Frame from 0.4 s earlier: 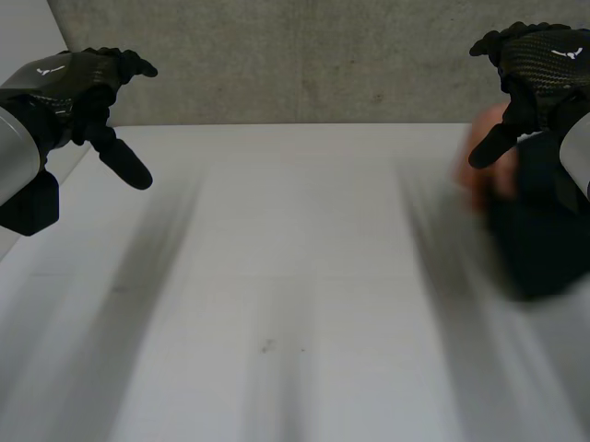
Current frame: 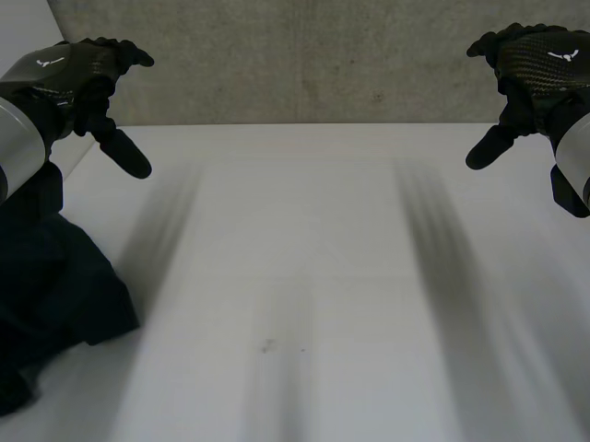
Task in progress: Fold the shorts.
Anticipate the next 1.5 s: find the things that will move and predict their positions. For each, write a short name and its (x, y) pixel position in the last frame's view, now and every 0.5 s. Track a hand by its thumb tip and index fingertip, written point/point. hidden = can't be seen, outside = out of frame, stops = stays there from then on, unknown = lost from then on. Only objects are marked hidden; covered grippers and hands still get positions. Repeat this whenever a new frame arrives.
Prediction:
dark green shorts: (48, 296) (51, 311) (70, 295) (155, 249)
left robot hand: (145, 172)/(151, 64) (61, 233)/(68, 203) (60, 247)/(67, 218) (172, 170)/(188, 133)
right robot hand: (472, 164)/(468, 53) (447, 193)/(434, 93) (423, 219)/(404, 124) (433, 205)/(414, 108)

